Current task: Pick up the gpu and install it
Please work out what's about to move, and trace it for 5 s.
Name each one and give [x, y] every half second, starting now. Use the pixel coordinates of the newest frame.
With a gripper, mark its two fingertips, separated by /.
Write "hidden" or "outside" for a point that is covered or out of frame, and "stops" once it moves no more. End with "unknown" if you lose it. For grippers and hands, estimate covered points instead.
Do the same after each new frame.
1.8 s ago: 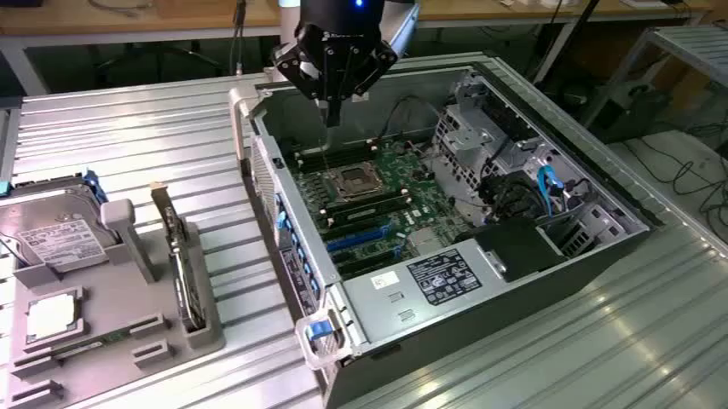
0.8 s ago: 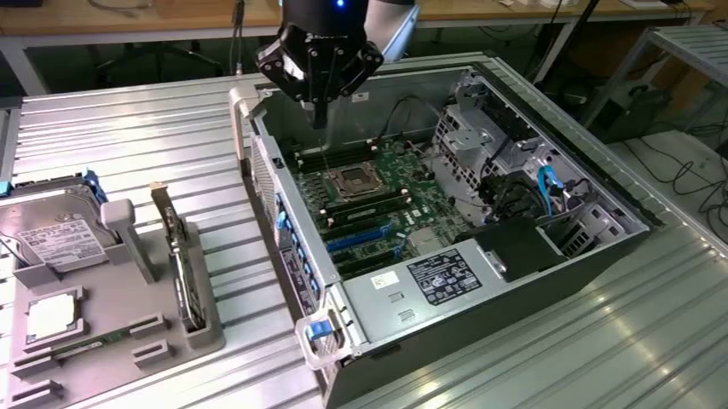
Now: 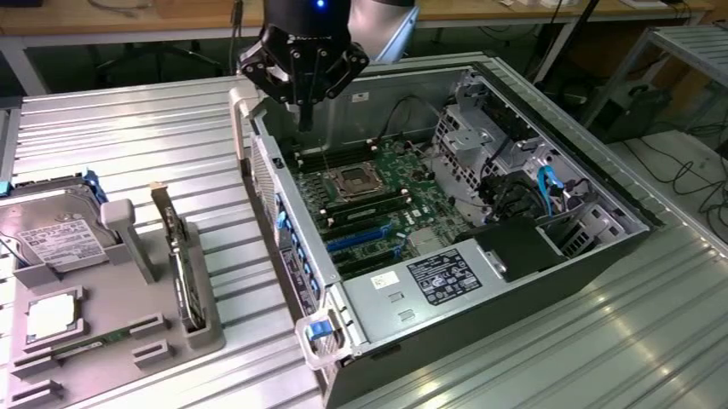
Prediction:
gripper: [305, 127]/[304, 127] [298, 128]/[298, 128] [293, 128]/[293, 129] [288, 129]/[288, 129] [284, 131]/[283, 131] [279, 134]/[278, 134] [273, 136]/[273, 136] [267, 138]/[267, 138] [261, 140]/[260, 140] [254, 142]/[253, 142] [246, 145]/[246, 145]

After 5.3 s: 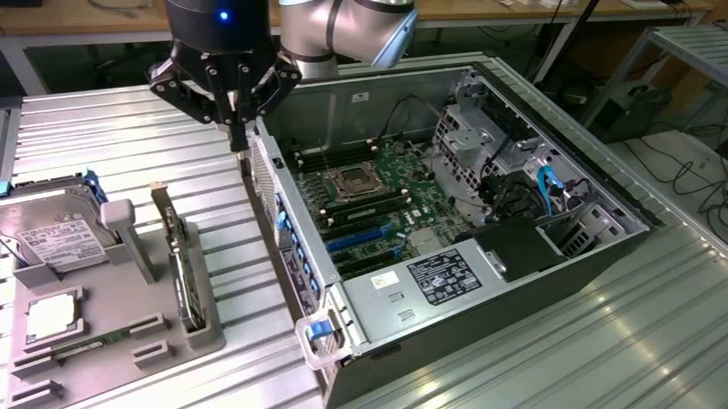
gripper: [241, 146]/[240, 146] [230, 149]/[230, 149] [218, 152]/[217, 152] [207, 155]/[206, 155] [195, 158]/[194, 158] [183, 162]/[182, 162] [171, 166]/[170, 166] [159, 171]/[159, 171] [151, 178]/[151, 178] [143, 184]/[142, 184] [134, 190]/[133, 190]

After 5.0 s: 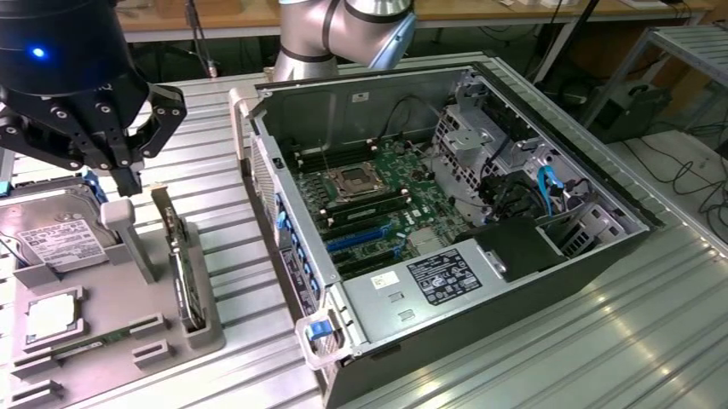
gripper: [134, 190]/[133, 190] [134, 190]/[133, 190] [134, 190]/[133, 190] [137, 189]/[130, 191] [148, 187]/[118, 193] [161, 183]/[102, 194] [166, 182]/[97, 196] [167, 185]/[99, 199] stops

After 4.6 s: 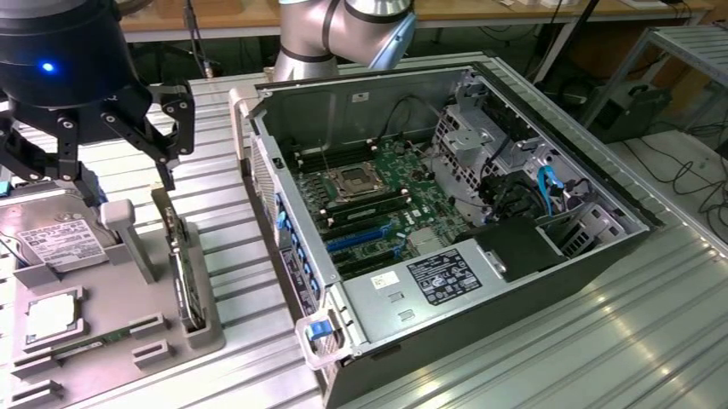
gripper: [167, 186]/[100, 200] [168, 188]/[101, 203] [170, 193]/[103, 207] [171, 199]/[107, 213] [173, 203]/[109, 217] [174, 209]/[111, 223] [175, 213]/[113, 227] [176, 215]/[114, 229] [176, 217]/[115, 231] [177, 220]/[117, 234] [178, 223]/[119, 237]

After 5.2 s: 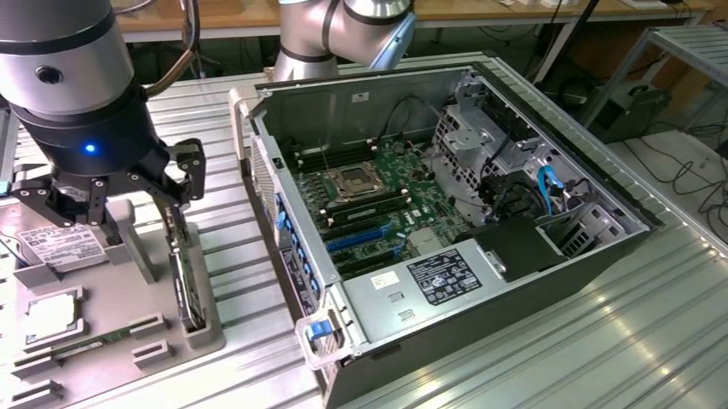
gripper: [179, 225]/[120, 239] [182, 235]/[124, 249] [186, 242]/[128, 257] [190, 248]/[134, 263] [193, 254]/[138, 269] [194, 258]/[140, 274] [196, 262]/[144, 278] [197, 266]/[146, 282] [199, 270]/[148, 286] [204, 273]/[154, 289] [207, 276]/[158, 291]

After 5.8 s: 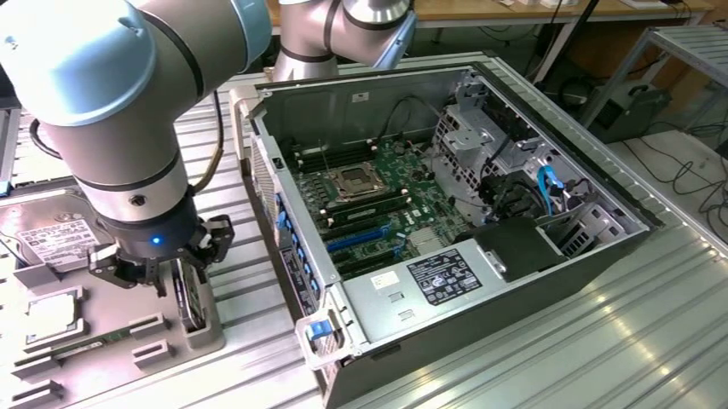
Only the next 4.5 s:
gripper: [202, 280]/[166, 291] [199, 283]/[173, 291] [195, 285]/[180, 289] [195, 284]/[180, 289] [195, 284]/[180, 289] [195, 283]/[180, 288] [194, 282]/[179, 287] [194, 280]/[178, 285] stops

